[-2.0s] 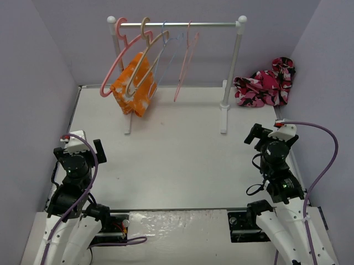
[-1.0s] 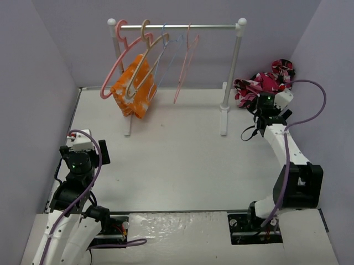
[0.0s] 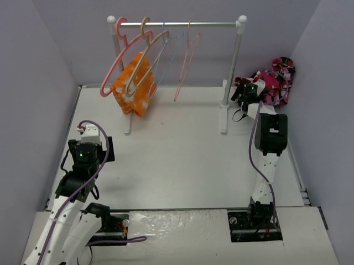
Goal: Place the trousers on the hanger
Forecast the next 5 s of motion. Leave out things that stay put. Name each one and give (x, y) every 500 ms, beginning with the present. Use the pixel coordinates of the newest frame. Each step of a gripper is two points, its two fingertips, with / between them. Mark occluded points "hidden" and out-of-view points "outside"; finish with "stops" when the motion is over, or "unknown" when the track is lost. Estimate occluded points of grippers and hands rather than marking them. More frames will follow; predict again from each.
pink camouflage trousers: (267, 86) (269, 86) (253, 109) (222, 133) (191, 149) (193, 150) (194, 150) (194, 150) (192, 148) (180, 150) (178, 151)
robot's left gripper: (83, 150)/(108, 147) (83, 147)/(108, 145) (74, 124)/(101, 121) (76, 124)/(103, 122) (73, 131)/(101, 129) (105, 146)/(127, 145) (114, 147)/(134, 142) (119, 150)/(133, 145) (116, 145)/(118, 144) (101, 161)/(120, 157) (110, 150)/(129, 147)
robot's right gripper: (236, 98)/(251, 106) (248, 101)/(251, 102) (266, 81)/(269, 82) (175, 118)/(178, 117) (138, 139)/(155, 131) (241, 121)/(259, 131) (239, 138)/(255, 148) (246, 139)/(250, 141) (256, 130)/(257, 131) (261, 115)/(276, 124) (245, 140)/(260, 149)

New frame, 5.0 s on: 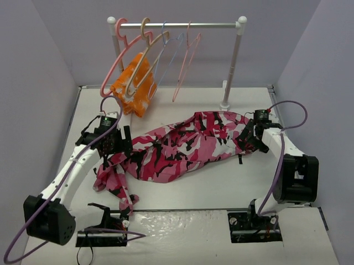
pink camouflage trousers: (178, 151) (178, 151) (178, 151) (179, 150) (185, 147) (195, 151) stops
robot's left gripper: (110, 150)/(129, 147) (113, 151)/(132, 150) (114, 149)/(132, 148) (114, 150)/(132, 149) (112, 149)/(130, 149) (110, 149)/(129, 149) (110, 149)/(129, 149) (109, 145)/(129, 145) (120, 159)/(139, 162) (124, 161)/(127, 162) (121, 144)/(123, 144)
robot's right gripper: (245, 140)/(260, 149) (248, 145)/(258, 154) (249, 150)/(256, 157) (246, 150)/(248, 153) (269, 125)/(270, 126) (276, 142)/(287, 151) (255, 131)/(265, 138) (220, 130)/(232, 134) (218, 131)/(232, 134) (219, 130)/(236, 134) (219, 130)/(236, 134)

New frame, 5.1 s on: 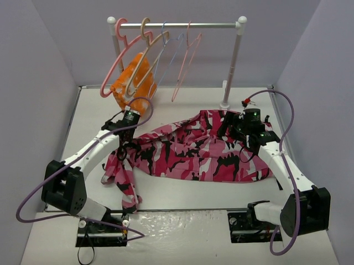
pink camouflage trousers: (195, 151) (188, 146) (185, 146) (185, 146) (186, 146) (186, 144) (186, 147) (186, 147) (183, 146) stops
robot's left gripper: (119, 142)/(120, 142) (109, 111)/(117, 112) (73, 134)/(91, 128) (90, 145)/(104, 137) (114, 139)/(115, 138) (97, 111)/(101, 111) (75, 143)/(92, 137) (87, 143)/(98, 139) (82, 139)/(84, 138) (70, 136)/(84, 129) (81, 141)/(94, 133)
robot's right gripper: (219, 130)/(236, 134) (219, 131)/(235, 135) (219, 133)/(235, 138) (216, 137)/(233, 141) (216, 137)/(232, 141) (216, 137)/(232, 141) (215, 138)/(231, 141) (216, 139)/(232, 142) (218, 138)/(234, 142) (239, 127)/(256, 136) (249, 129)/(261, 137)

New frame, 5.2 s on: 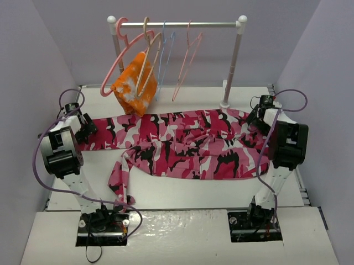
robot's left gripper: (82, 142)/(94, 134) (85, 138)/(98, 130) (83, 131)/(99, 121) (119, 175)/(137, 170) (117, 191)/(135, 188) (121, 173)/(123, 173) (100, 146)/(103, 146) (80, 131)/(96, 132) (80, 165)/(97, 156) (82, 169)/(96, 162) (60, 169)/(75, 166)
robot's right gripper: (250, 125)/(262, 133) (256, 116)/(269, 123) (261, 100)/(276, 109) (238, 132)/(257, 141) (229, 134)/(247, 141) (226, 135)/(245, 141) (225, 134)/(244, 140) (225, 135)/(245, 140) (221, 137)/(240, 140) (219, 138)/(238, 140) (210, 143)/(229, 143)

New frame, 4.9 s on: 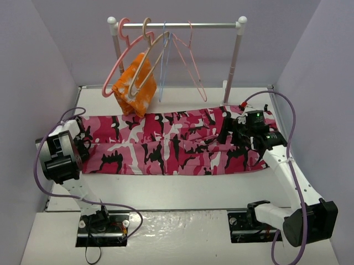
robot's left gripper: (63, 169)/(78, 165) (66, 162)/(81, 154) (79, 166)/(93, 159) (74, 178)/(87, 168) (79, 168)/(93, 158) (87, 173)/(100, 164) (88, 173)/(101, 164) (88, 173)/(102, 164) (88, 172)/(102, 165) (87, 172)/(101, 165) (91, 168)/(105, 159)
robot's right gripper: (217, 139)/(236, 141) (195, 158)/(213, 154) (196, 166)/(215, 164) (198, 180)/(218, 179) (218, 146)/(237, 151) (227, 145)/(244, 153) (245, 141)/(260, 153) (219, 144)/(236, 149) (215, 137)/(231, 143) (229, 132)/(245, 141) (238, 146)/(254, 157)

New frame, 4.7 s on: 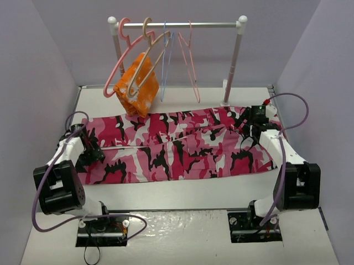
pink camouflage trousers: (180, 145) (180, 145) (180, 144) (179, 144) (178, 143) (178, 143) (178, 143) (178, 143) (178, 143) (178, 141) (175, 136)
robot's left gripper: (87, 171)/(101, 162) (93, 169)/(106, 160) (85, 162)/(97, 152) (76, 151)/(90, 140) (80, 182)/(94, 165) (82, 183)/(94, 166) (84, 177)/(89, 171) (88, 170)/(88, 169) (87, 167)/(88, 166) (85, 165)/(86, 164) (68, 139)/(69, 138)
robot's right gripper: (238, 126)/(255, 137) (238, 153)/(254, 163) (234, 150)/(249, 161) (229, 144)/(245, 154) (244, 139)/(259, 153) (242, 140)/(258, 154) (245, 140)/(260, 155) (259, 149)/(271, 166) (265, 156)/(273, 174) (272, 160)/(272, 161) (288, 134)/(288, 135)

